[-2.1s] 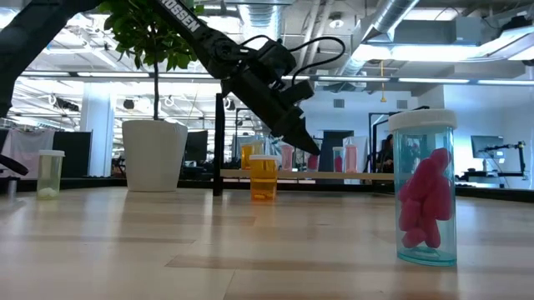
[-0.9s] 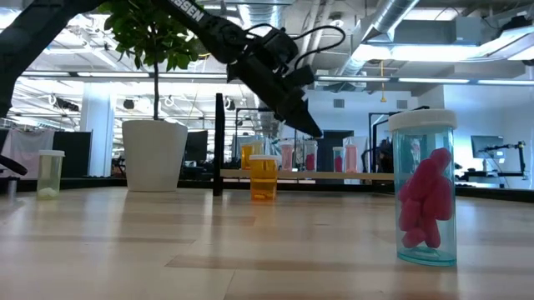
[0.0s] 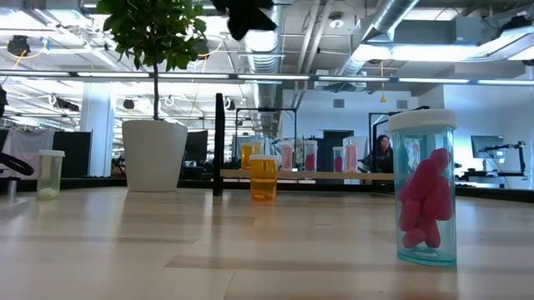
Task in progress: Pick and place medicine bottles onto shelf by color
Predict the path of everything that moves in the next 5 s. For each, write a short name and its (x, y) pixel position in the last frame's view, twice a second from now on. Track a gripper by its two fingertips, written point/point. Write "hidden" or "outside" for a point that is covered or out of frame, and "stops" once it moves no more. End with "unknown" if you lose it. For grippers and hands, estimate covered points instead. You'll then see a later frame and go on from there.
robot's left gripper: (276, 29)/(272, 9) (239, 13)/outside (236, 17)/outside (234, 20)/(242, 2) (233, 22)/(242, 5) (228, 23)/(233, 2) (226, 20)/(230, 0) (227, 21)/(231, 2) stops

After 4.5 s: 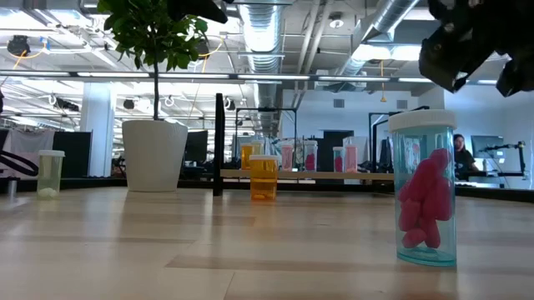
pale yellow pill bottle: hidden hidden hidden hidden hidden hidden hidden (390, 147) (390, 148) (390, 150) (371, 155)
robot's left gripper: (227, 22)/(232, 4) (227, 22)/(232, 5) (226, 26)/(232, 9) (225, 27)/(230, 10) (224, 27)/(230, 11) (222, 35)/(228, 21) (217, 45)/(224, 33) (214, 54)/(224, 44) (211, 62)/(220, 56) (208, 68)/(216, 63) (206, 70)/(214, 66)
robot's right gripper: outside outside outside outside outside outside (462, 123)/(455, 127) (390, 129)/(393, 132) (377, 133)/(385, 135) (383, 141)/(394, 141) (362, 147)/(373, 148)

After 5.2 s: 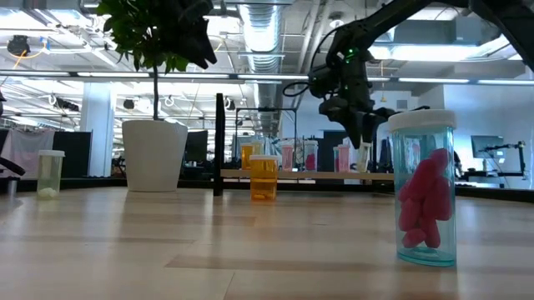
pale yellow pill bottle: (364, 157) (379, 153) (375, 154) (372, 154) (369, 155) (367, 157) (366, 160) (374, 157) (385, 153) (384, 141) (376, 103)
robot's left gripper: (207, 69)/(215, 65) (207, 70)/(215, 64) (208, 69)/(216, 63) (208, 69)/(216, 63) (207, 69)/(215, 63) (207, 69)/(215, 63) (204, 71)/(212, 65) (205, 71)/(213, 65) (205, 70)/(215, 63) (207, 69)/(216, 62) (226, 50)/(233, 39)
robot's right gripper: (360, 148)/(370, 149) (377, 143)/(385, 144) (370, 144)/(373, 144) (370, 145)/(368, 145) (371, 145)/(368, 145) (367, 146)/(364, 146) (378, 154)/(373, 154) (387, 151)/(382, 150) (397, 145)/(391, 145) (395, 137)/(391, 136) (393, 84)/(395, 89)

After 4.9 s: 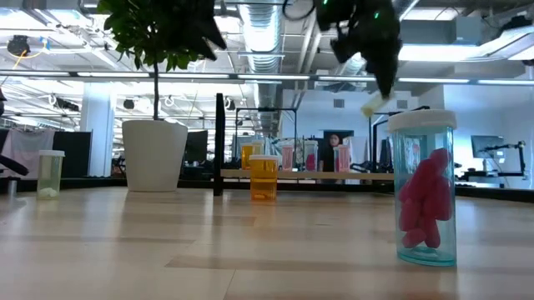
robot's left gripper: (216, 60)/(225, 50) (252, 21)/(252, 9) outside outside outside outside outside outside outside outside outside
robot's right gripper: (391, 96)/(391, 99) (407, 24)/(421, 37) outside outside outside outside outside outside outside outside outside

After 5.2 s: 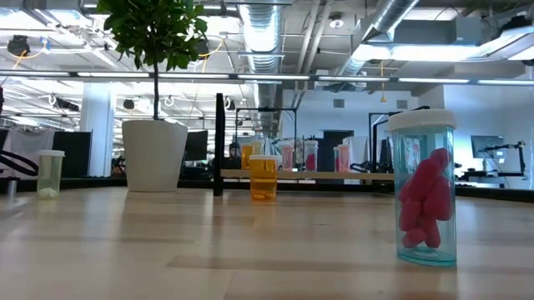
pale yellow pill bottle: hidden hidden hidden hidden hidden hidden hidden hidden (375, 45) (374, 92) (366, 122)
robot's left gripper: outside outside outside outside outside outside outside outside outside (288, 16)/outside (282, 32)/(291, 10)
robot's right gripper: outside outside outside outside outside outside outside outside (372, 48)/(377, 52) (364, 94)/(370, 96) (362, 126)/(369, 127)

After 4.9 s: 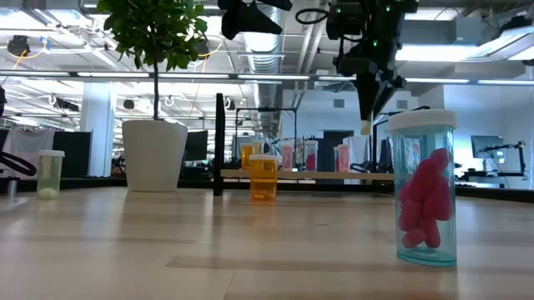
pale yellow pill bottle: (366, 118) (364, 138) (360, 157) (352, 155) (347, 157) stops
robot's left gripper: (282, 31)/(291, 9) (282, 32)/(291, 10) (281, 33)/(290, 12) (280, 35)/(290, 15) (279, 37)/(288, 18) (279, 37)/(288, 17) (279, 37)/(288, 18) (275, 43)/(284, 24) (262, 55)/(272, 36) (261, 35)/(265, 7) (255, 16)/outside
robot's right gripper: (362, 121)/(368, 122) (358, 141)/(367, 141) (355, 160)/(364, 160) (346, 158)/(356, 158) (341, 161)/(350, 161) (339, 161)/(352, 161) (341, 142)/(357, 143) (375, 119)/(387, 119) (502, 24)/(520, 38) outside outside

